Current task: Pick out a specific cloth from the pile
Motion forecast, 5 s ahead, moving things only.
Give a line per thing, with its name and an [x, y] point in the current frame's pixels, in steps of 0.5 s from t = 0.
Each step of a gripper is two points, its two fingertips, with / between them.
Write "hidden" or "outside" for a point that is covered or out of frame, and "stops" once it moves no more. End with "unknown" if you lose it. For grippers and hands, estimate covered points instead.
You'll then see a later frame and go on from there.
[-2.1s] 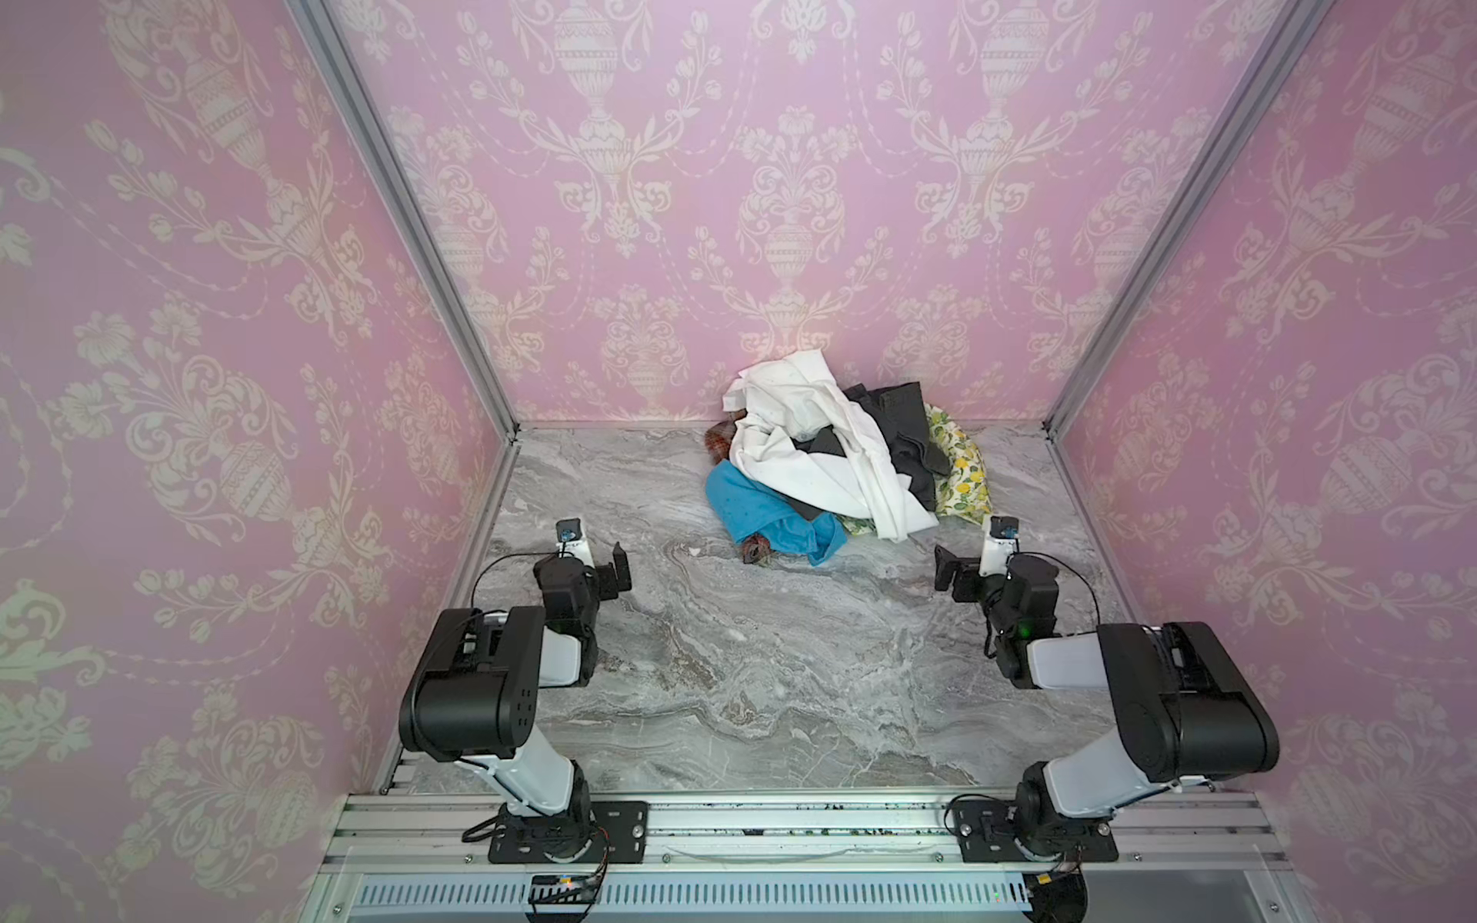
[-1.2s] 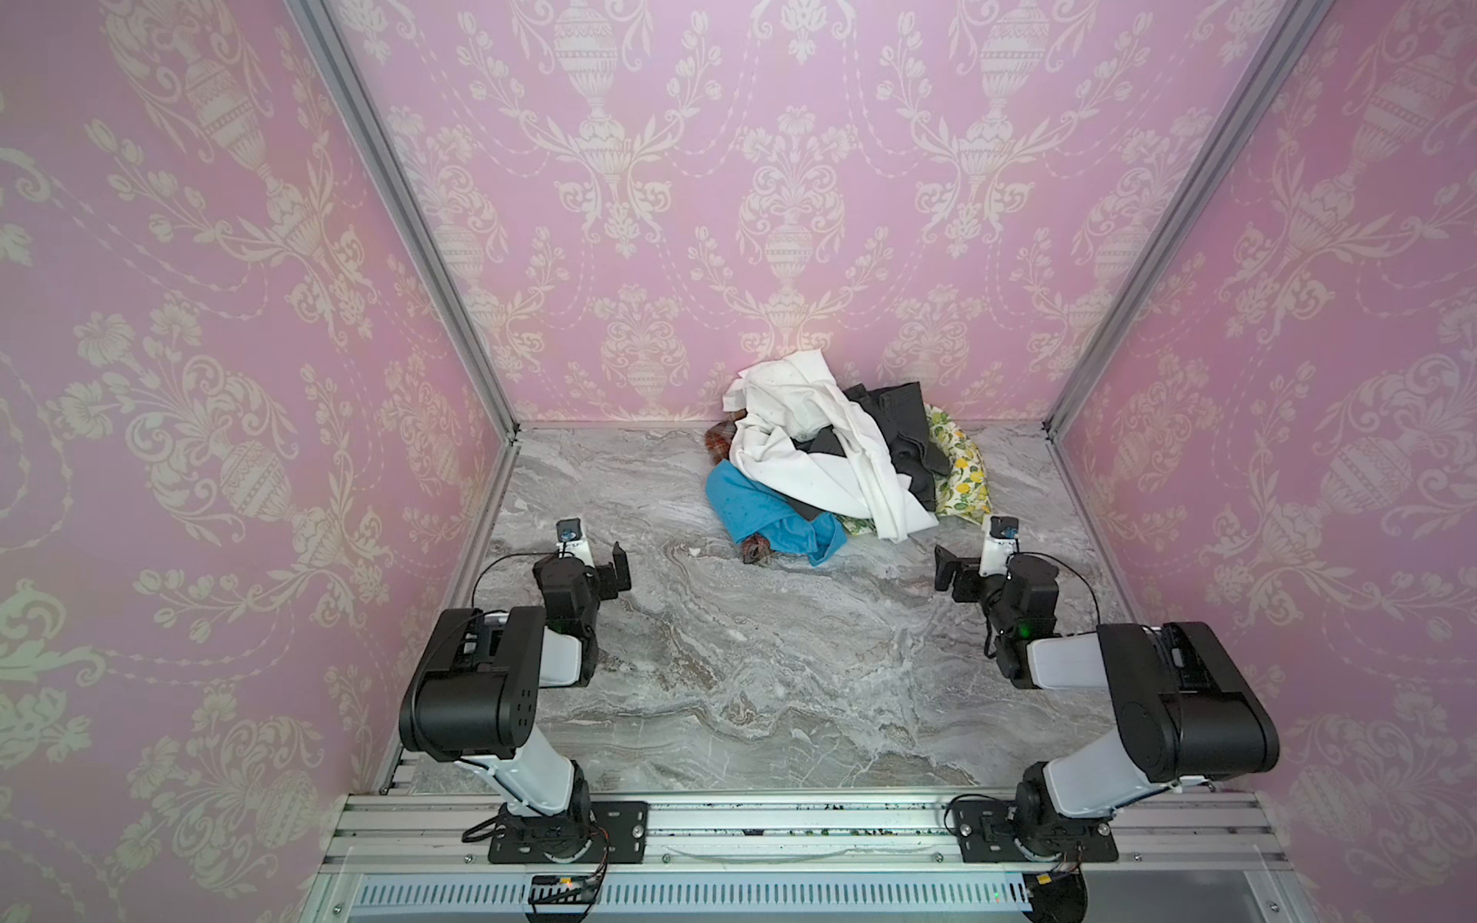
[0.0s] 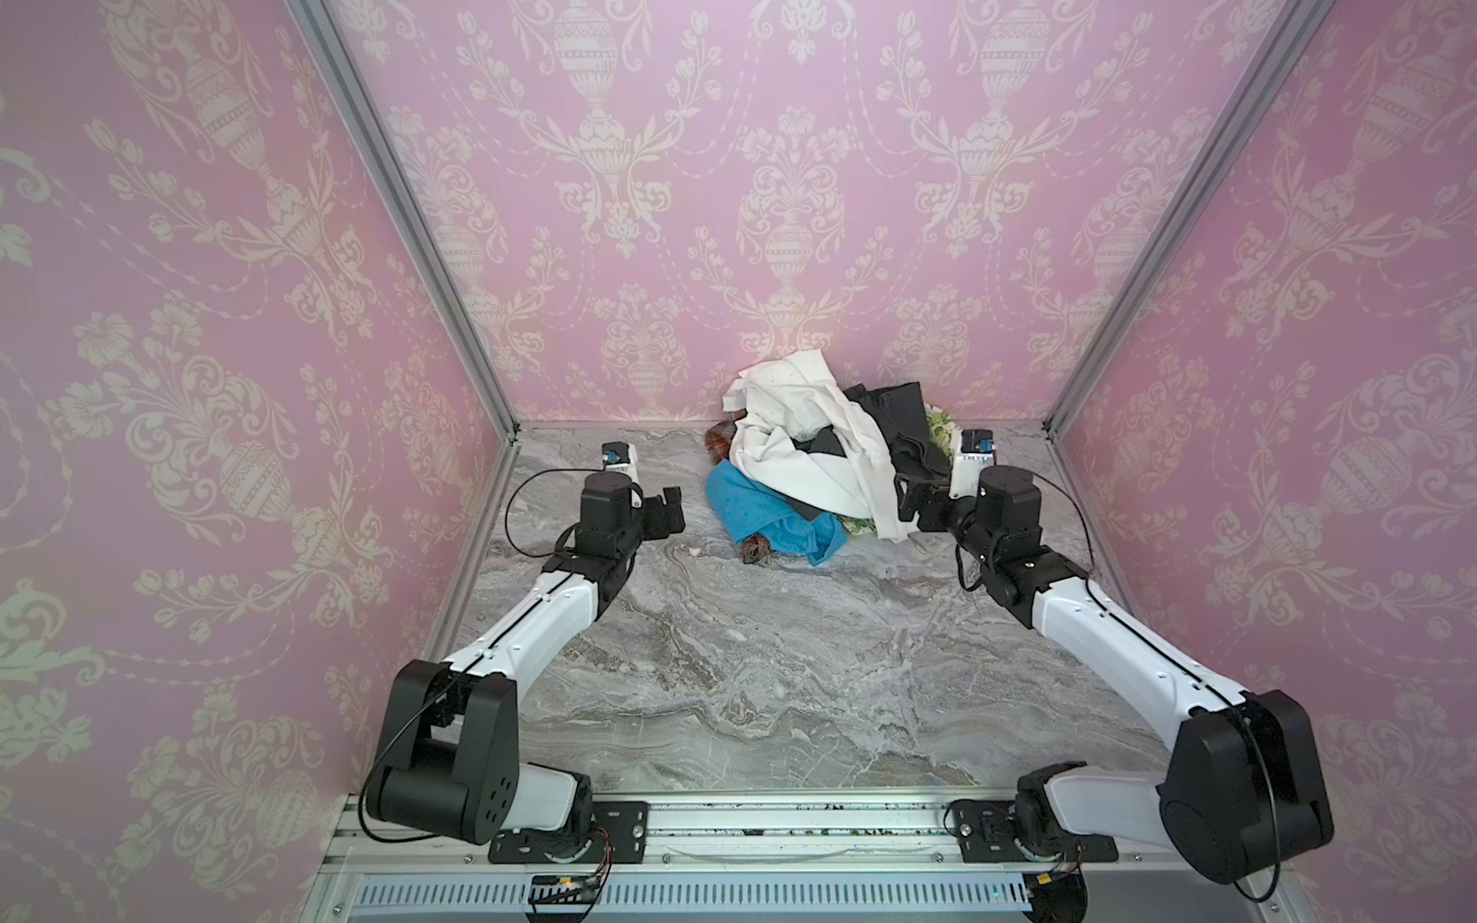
blue cloth: [771, 512] [771, 512] [771, 512] [772, 512] [781, 500] [785, 472] [774, 443] [765, 429] [752, 430] [730, 450] [719, 477]
robot's left gripper: [626, 498]/[679, 492] [727, 545]/[769, 553] [738, 531]/[778, 543] [761, 515]/[767, 517] [774, 485]/[776, 486] [767, 406]/[769, 406] [765, 329]/[768, 329] [757, 291]/[760, 291] [739, 296]/[742, 296] [631, 359]/[634, 359] [607, 490]/[661, 474]
robot's right gripper: [896, 477]/[948, 478] [868, 510]/[916, 511] [868, 515]/[916, 515] [869, 514]/[917, 513] [875, 507]/[925, 506] [874, 494]/[924, 493] [856, 490]/[902, 486] [781, 499]/[823, 482] [747, 456]/[755, 451] [743, 428]/[745, 427] [718, 405]/[719, 404]

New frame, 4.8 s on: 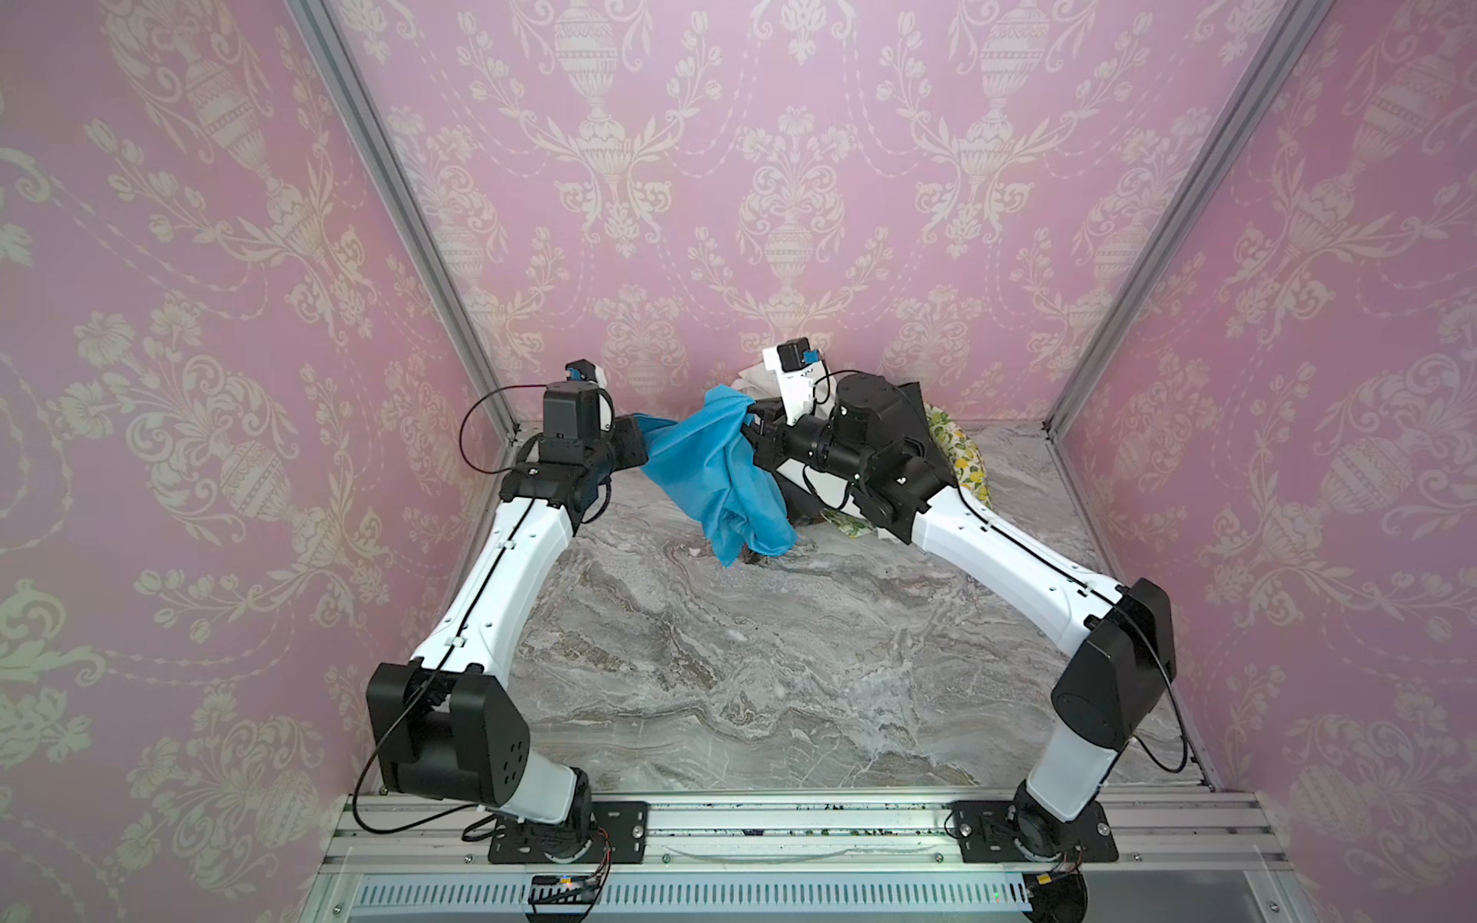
blue cloth: [720, 471] [718, 484] [717, 496] [728, 494] [740, 492] [699, 465] [649, 445] [603, 484] [578, 552] [561, 604] [555, 639]
robot's left gripper: [623, 432]/[635, 429] [610, 533]/[665, 520] [657, 521]/[708, 522] [692, 462]/[742, 476] [730, 457]/[732, 458] [685, 428]/[689, 429] [629, 408]/[633, 408] [577, 439]/[580, 438] [552, 495]/[556, 493] [539, 551]/[543, 550] [547, 592]/[551, 591]
robot's right gripper: [727, 408]/[728, 407] [711, 421]/[713, 420] [716, 427]/[717, 426] [715, 428]/[717, 428] [715, 423]/[716, 422] [710, 433]/[742, 421] [748, 444]/[792, 424] [781, 473]/[826, 455] [788, 500]/[830, 480] [804, 532]/[843, 508] [808, 556]/[846, 531]

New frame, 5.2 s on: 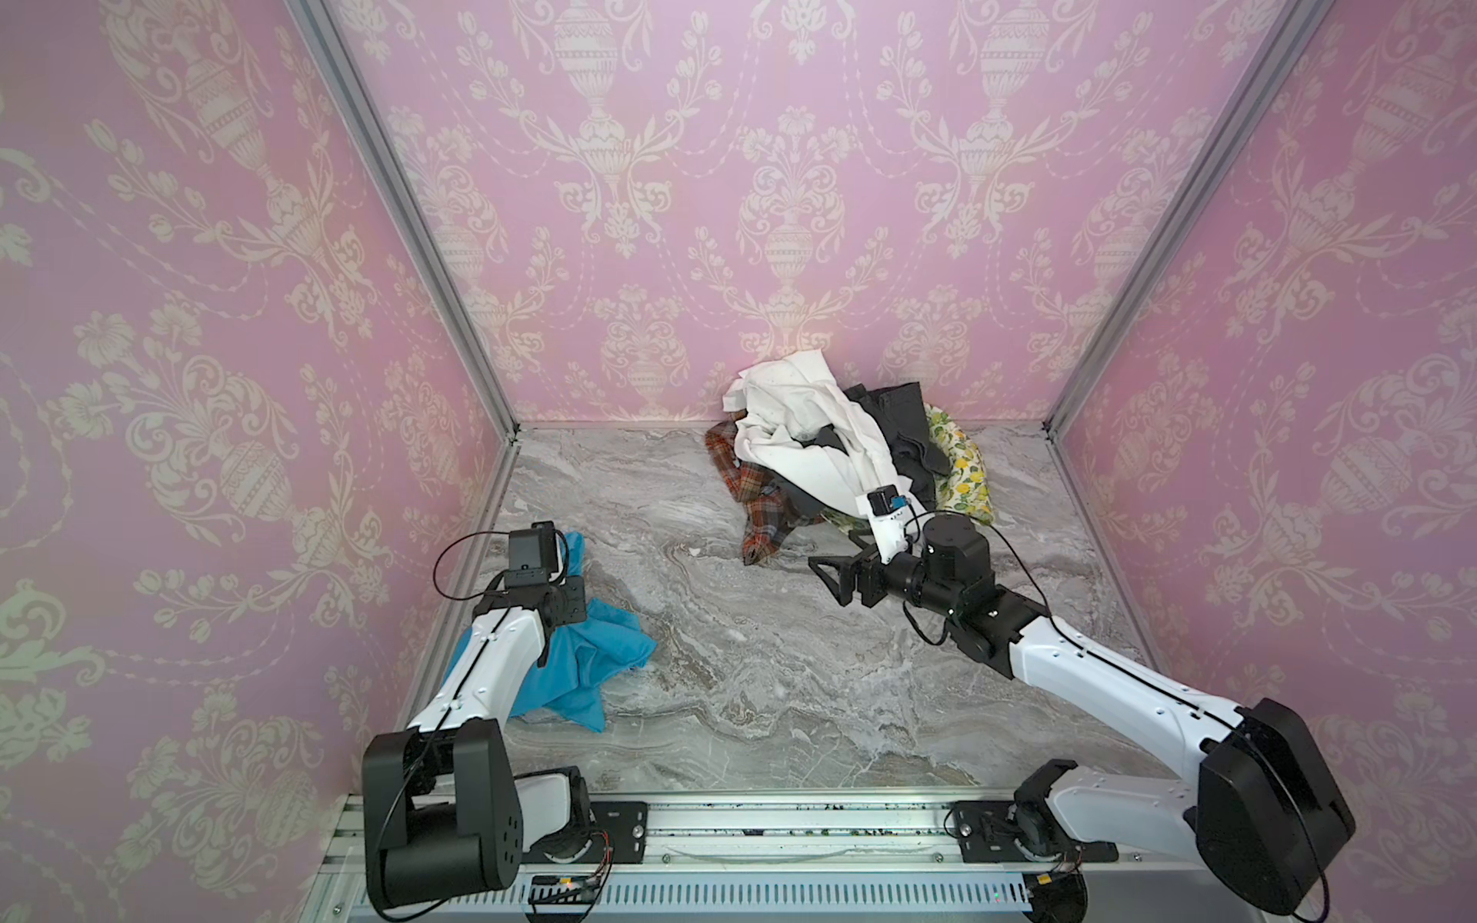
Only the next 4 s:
robot's left gripper: [555, 600]/[559, 600] [532, 592]/[586, 587] [524, 532]/[588, 524] [547, 514]/[606, 505] [557, 548]/[612, 537] [557, 553]/[611, 543] [570, 558]/[624, 552] stops
robot's right gripper: [809, 560]/[848, 535] [820, 554]/[864, 531] [852, 527]/[904, 509] [892, 532]/[950, 517] [918, 550]/[977, 541] [934, 553]/[992, 550] stops

